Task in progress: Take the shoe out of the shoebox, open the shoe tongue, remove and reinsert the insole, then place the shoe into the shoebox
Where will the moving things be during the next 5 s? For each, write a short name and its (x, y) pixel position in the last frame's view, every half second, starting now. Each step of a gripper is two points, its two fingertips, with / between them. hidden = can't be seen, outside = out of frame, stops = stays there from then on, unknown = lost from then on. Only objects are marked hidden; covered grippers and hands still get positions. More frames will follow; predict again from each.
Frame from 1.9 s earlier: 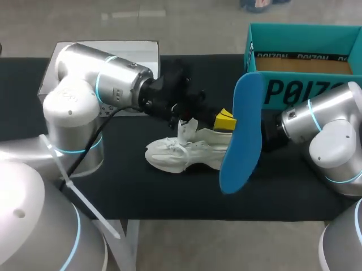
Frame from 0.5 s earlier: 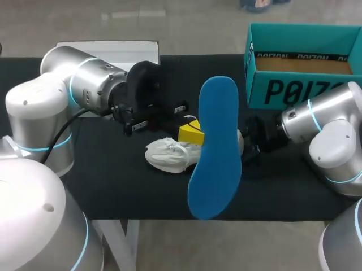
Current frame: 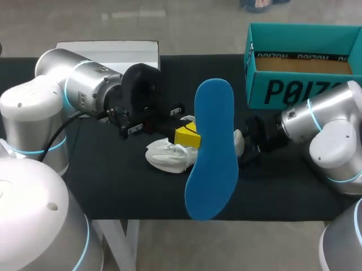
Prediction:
right gripper: (224, 137)/(227, 164) (225, 135)/(235, 162) (234, 121)/(240, 147) (230, 121)/(239, 146) (221, 122)/(235, 144) (213, 123)/(227, 139) (212, 117)/(227, 130) (215, 127)/(227, 141) (219, 135)/(231, 149) stops

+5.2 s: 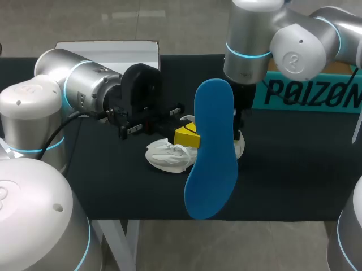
blue and black insole: (213, 152) (213, 152) (213, 152) (213, 152) (213, 152) (213, 152) (213, 152) (213, 152) (213, 152) (210, 147) (204, 133)
white sneaker: (195, 149) (195, 149) (195, 149) (198, 148) (201, 138) (204, 123) (204, 121) (204, 126) (203, 130) stops
left gripper: (204, 135)/(203, 139) (204, 135)/(203, 139) (204, 135)/(203, 139) (204, 135)/(203, 139) (204, 135)/(203, 139) (204, 135)/(203, 139) (204, 135)/(203, 139) (204, 135)/(203, 139) (204, 135)/(203, 139) (201, 132)/(201, 136) (195, 125)/(194, 128)
right gripper: (219, 137)/(232, 151) (206, 132)/(217, 151) (204, 139)/(213, 161) (208, 141)/(212, 159) (212, 133)/(210, 149) (212, 120)/(204, 133) (207, 120)/(204, 131) (204, 121)/(210, 135) (204, 117)/(216, 134) (208, 107)/(222, 127) (213, 98)/(227, 120)

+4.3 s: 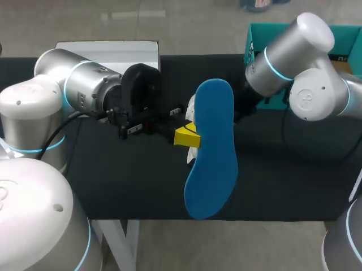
blue and black insole: (213, 152) (207, 139) (201, 125) (198, 114) (197, 105) (200, 92) (201, 79) (206, 83) (210, 85) (211, 90) (209, 98)
left gripper: (204, 135)/(203, 139) (198, 128)/(197, 131) (192, 120)/(190, 124) (189, 111)/(187, 115) (188, 101)/(186, 104) (190, 90)/(187, 94) (192, 81)/(189, 85) (199, 88)/(196, 91) (203, 90)/(200, 94) (203, 88)/(192, 96) (197, 72)/(178, 86)
right gripper: (206, 111)/(220, 130) (211, 102)/(225, 123) (215, 92)/(230, 115) (221, 80)/(232, 108) (227, 67)/(231, 100) (229, 52)/(231, 87) (226, 46)/(228, 80) (221, 51)/(225, 77) (217, 62)/(221, 75) (215, 69)/(217, 72) (211, 77)/(213, 80)

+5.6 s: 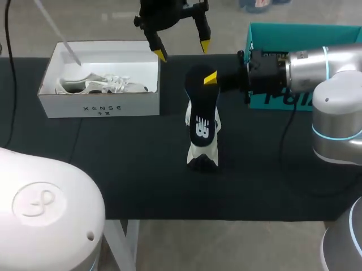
blue and black insole: (203, 103) (202, 104) (202, 104) (201, 104) (201, 103) (206, 90) (211, 78) (210, 75) (208, 78) (206, 81) (204, 85)
left gripper: (166, 62)/(205, 54) (169, 53)/(210, 50) (172, 52)/(213, 49) (175, 50)/(216, 47) (177, 48)/(218, 44) (185, 43)/(194, 49) (195, 39)/(170, 62) (199, 39)/(186, 70) (202, 47)/(193, 69) (205, 55)/(200, 67) (206, 64)/(204, 68)
right gripper: (204, 84)/(205, 87) (203, 84)/(204, 87) (202, 84)/(203, 87) (202, 84)/(203, 87) (202, 82)/(203, 86) (208, 71)/(209, 74) (214, 58)/(214, 62) (213, 53)/(213, 57) (212, 53)/(213, 62) (211, 53)/(213, 66) (214, 55)/(217, 74)

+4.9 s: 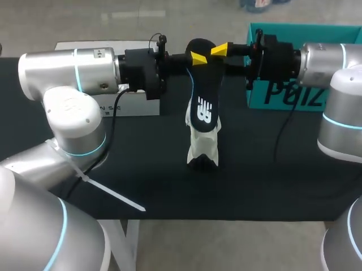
blue and black insole: (205, 84) (199, 92) (197, 99) (195, 107) (192, 112) (192, 111) (193, 112) (194, 121) (200, 123) (203, 127) (204, 130)
left gripper: (207, 62)/(205, 66) (201, 71)/(200, 75) (199, 80)/(197, 83) (197, 88)/(195, 91) (195, 94)/(192, 98) (193, 94)/(191, 97) (195, 94)/(192, 98) (193, 107)/(190, 111) (198, 109)/(195, 114) (202, 115)/(199, 119) (207, 122)/(203, 125)
right gripper: (210, 54)/(213, 70) (228, 59)/(234, 90) (229, 69)/(239, 98) (270, 77)/(284, 101) (303, 74)/(318, 95) (312, 64)/(331, 84) stops

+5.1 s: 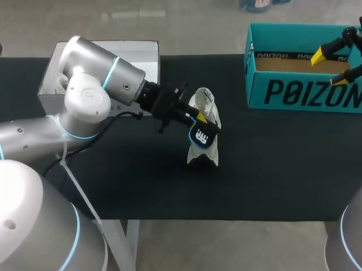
left gripper: (208, 123)/(204, 126) (206, 124)/(203, 127) (204, 125)/(200, 128) (203, 126)/(200, 129) (207, 125)/(204, 129) (210, 126)/(207, 130) (210, 130)/(206, 133) (209, 132)/(205, 137) (210, 128)/(204, 138) (211, 123)/(202, 139) (206, 126)/(200, 136)

